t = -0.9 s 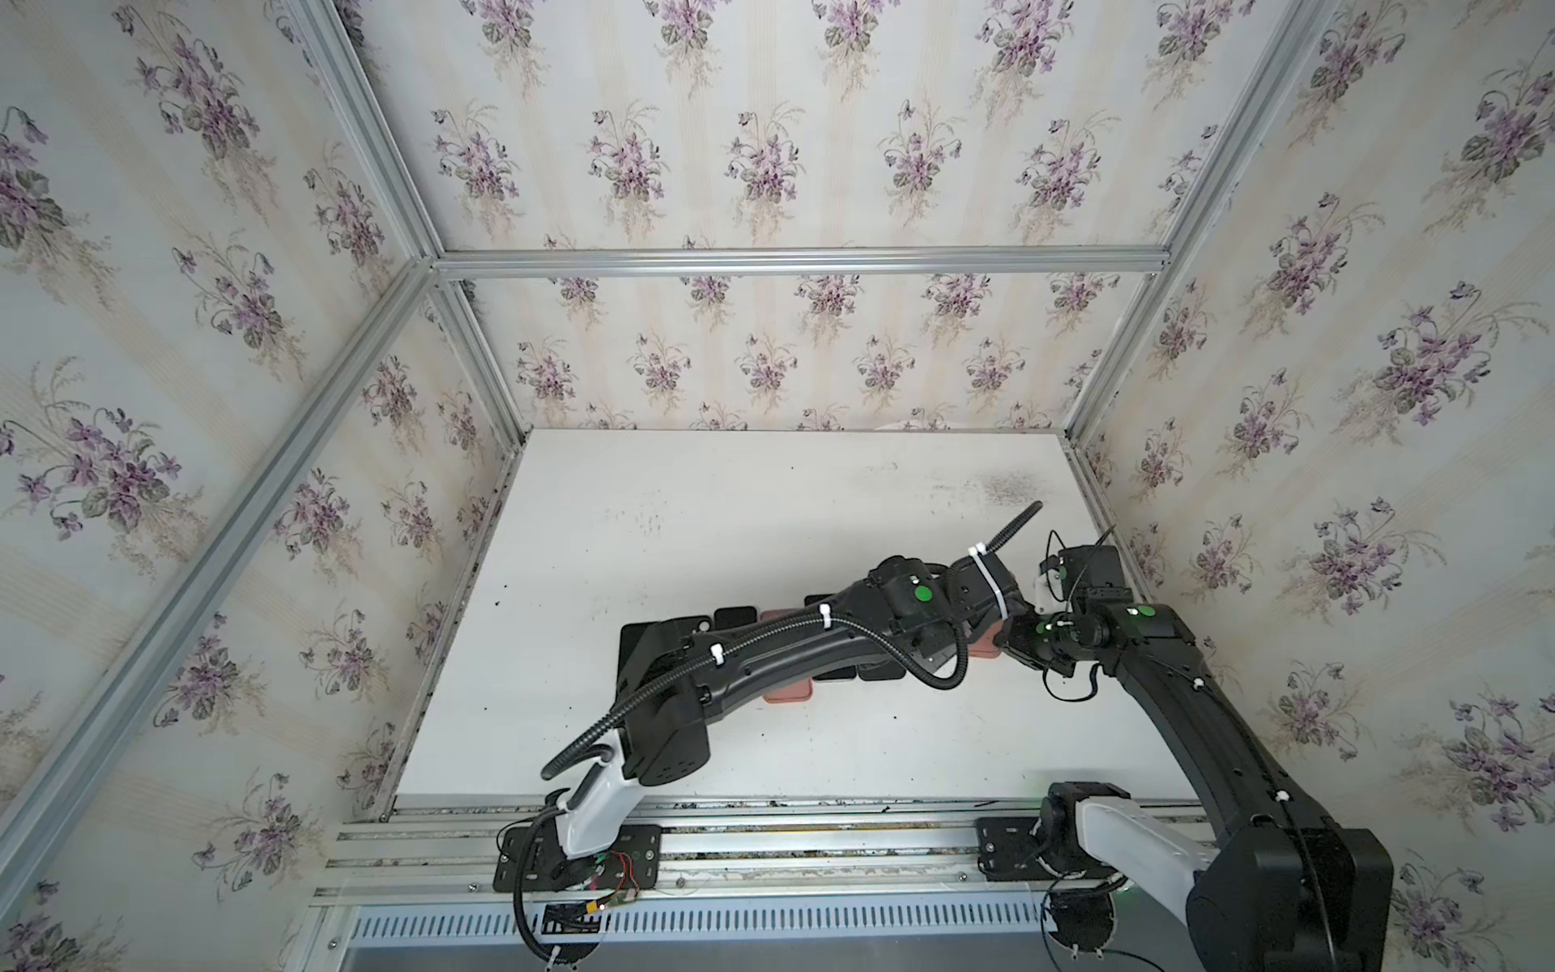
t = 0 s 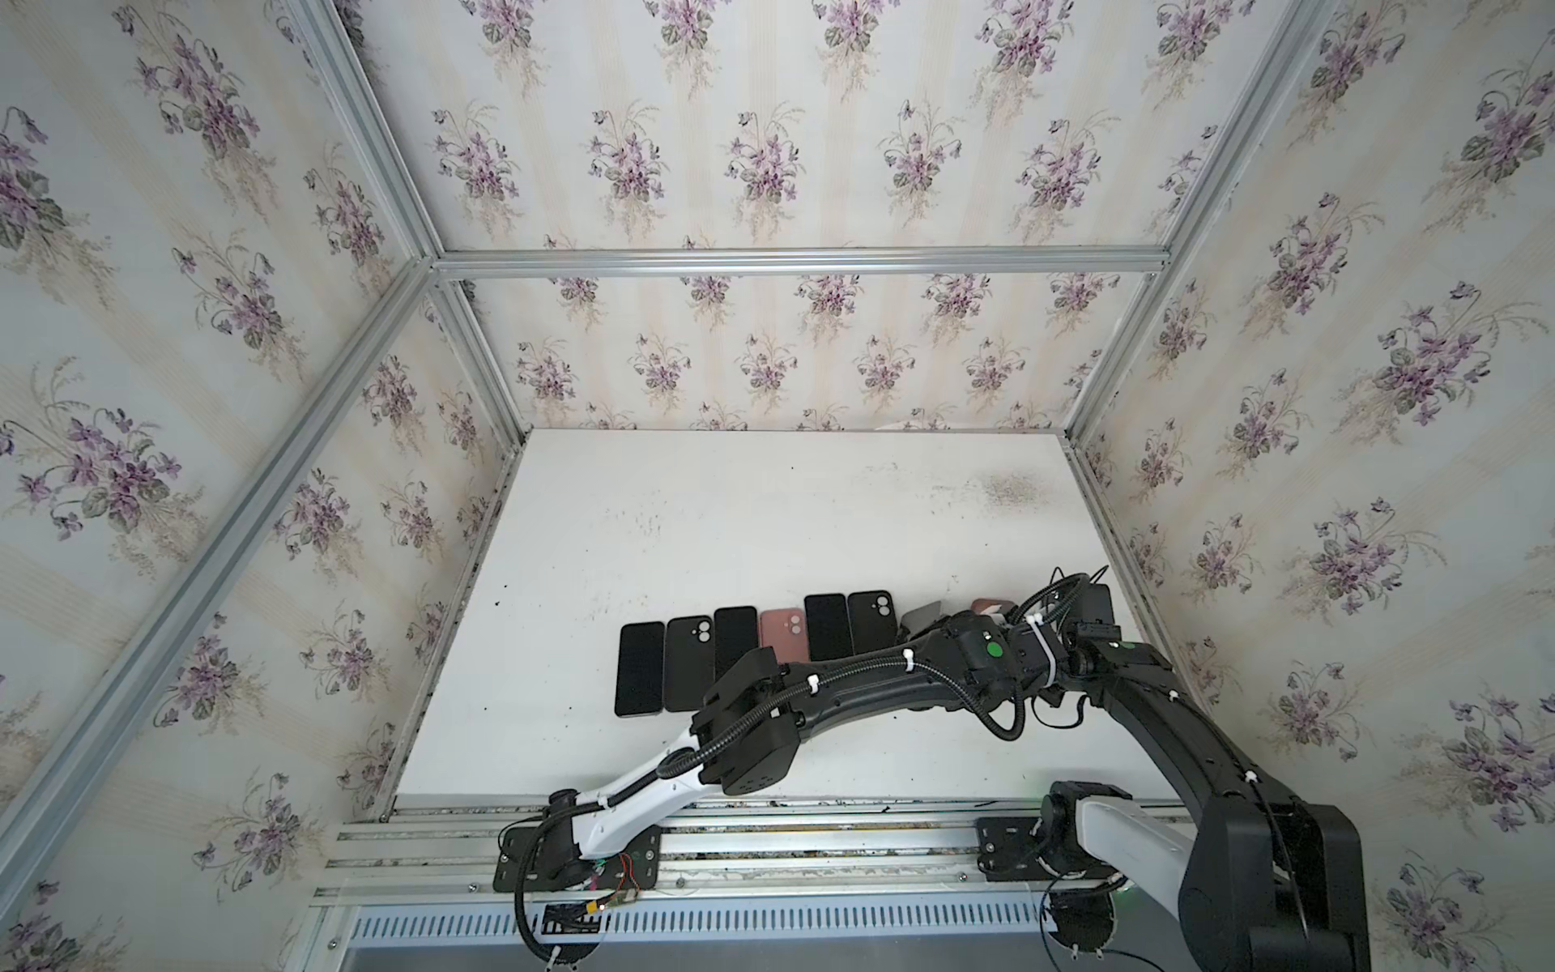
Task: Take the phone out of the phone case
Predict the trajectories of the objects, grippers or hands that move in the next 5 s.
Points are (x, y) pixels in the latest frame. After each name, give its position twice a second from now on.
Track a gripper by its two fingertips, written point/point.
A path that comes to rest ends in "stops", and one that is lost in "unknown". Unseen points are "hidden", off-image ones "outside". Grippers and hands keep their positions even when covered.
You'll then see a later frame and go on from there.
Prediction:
pink phone case: (984, 634) (980, 631) (975, 622) (973, 604) (970, 602) (958, 612) stops
robot's left gripper: (924, 641)/(927, 647) (923, 651)/(927, 659) (928, 656)/(938, 671) (933, 590)/(975, 619) (844, 626)/(870, 631) (877, 633)/(887, 634) (880, 641)/(887, 642) (887, 649)/(902, 652) (884, 629)/(914, 635) (861, 551)/(923, 558) (703, 503)/(773, 503)
robot's right gripper: (989, 666)/(992, 668) (982, 663)/(984, 666) (980, 663)/(983, 665) (975, 633)/(978, 634) (992, 627)/(995, 628) (984, 635)/(987, 636) (983, 636)/(986, 636) (984, 634)/(988, 635) (985, 634)/(990, 635) (973, 637)/(1001, 639) (970, 586)/(1018, 587)

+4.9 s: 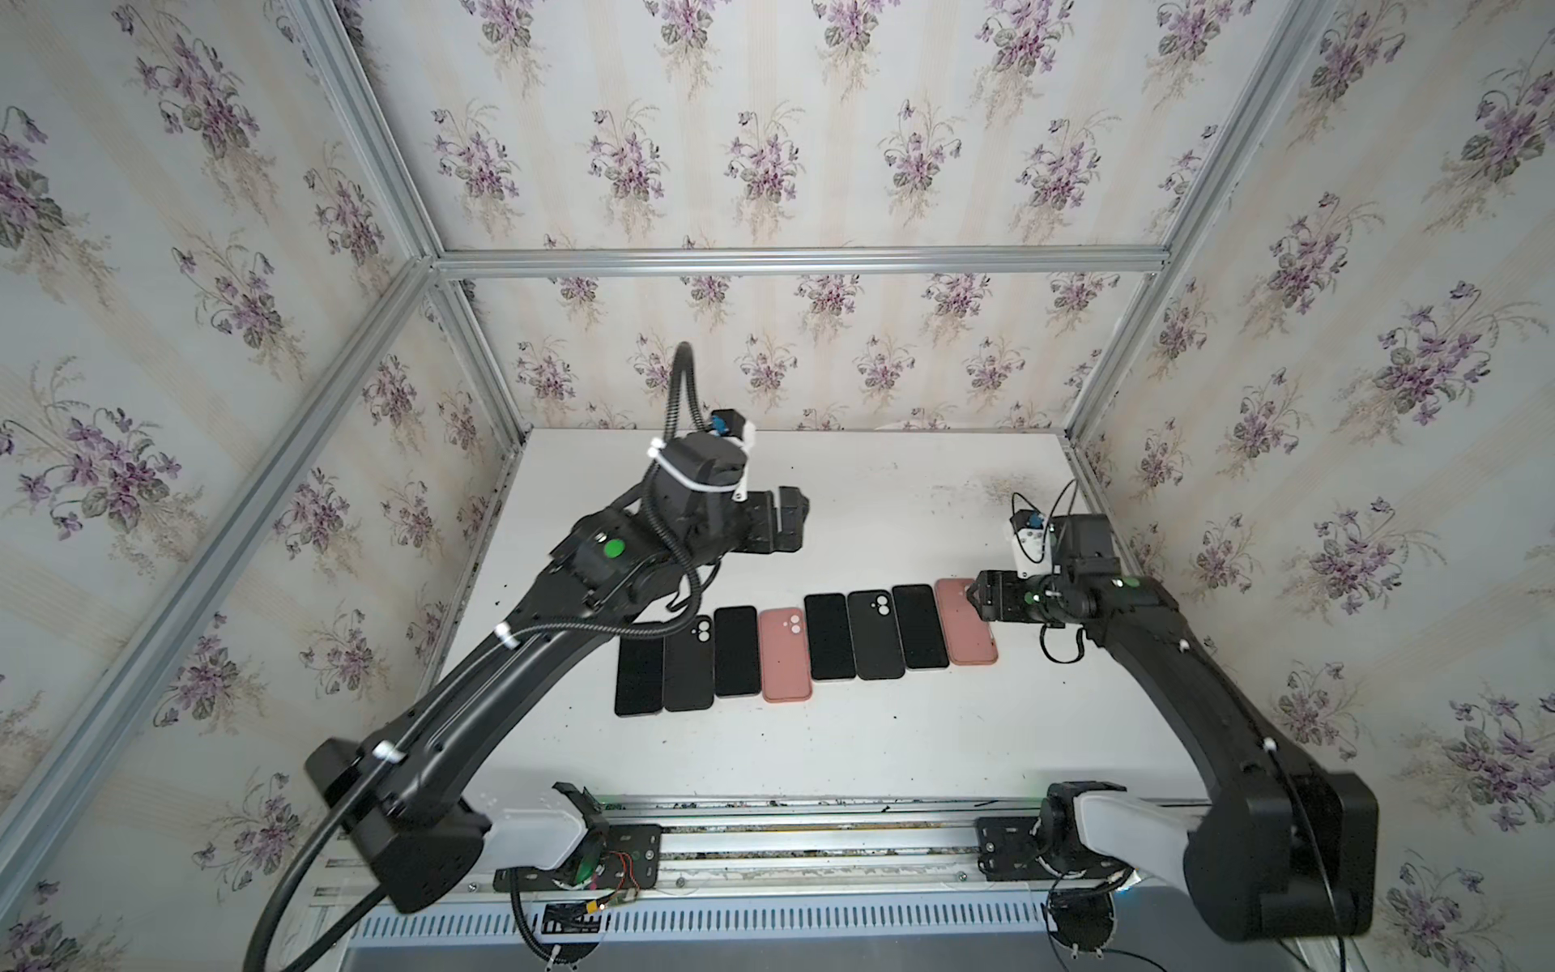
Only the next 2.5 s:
robot's left gripper: (739, 503)/(807, 505) (511, 575)/(587, 555) (559, 592)/(622, 585) (594, 560)/(652, 564) stops
robot's right gripper: (969, 596)/(1012, 598) (985, 562)/(1046, 561) (950, 599)/(1007, 592) (964, 576)/(1025, 570) (977, 551)/(1037, 554) (976, 555)/(1036, 557)

